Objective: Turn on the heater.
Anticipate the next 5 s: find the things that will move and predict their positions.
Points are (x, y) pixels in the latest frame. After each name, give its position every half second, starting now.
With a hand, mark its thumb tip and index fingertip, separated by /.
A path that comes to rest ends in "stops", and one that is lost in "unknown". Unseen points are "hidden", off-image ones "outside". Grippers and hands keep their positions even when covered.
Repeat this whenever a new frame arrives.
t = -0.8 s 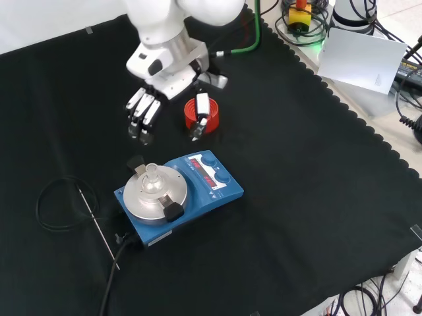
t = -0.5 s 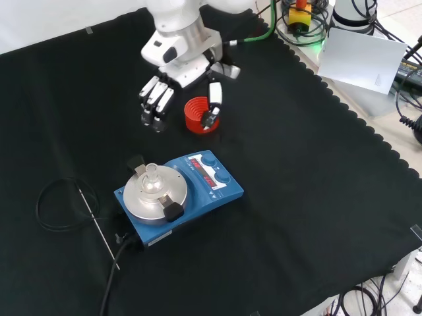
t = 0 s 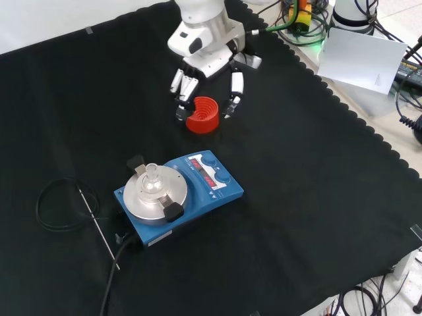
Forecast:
white five-fingered robot hand: (226, 117)/(181, 117) (239, 120)/(201, 124) (244, 127)/(210, 137) (248, 134)/(219, 150) (250, 140)/(224, 159) (251, 146)/(225, 166) (249, 147)/(224, 169) (247, 148)/(222, 170) (245, 149)/(221, 172) stops

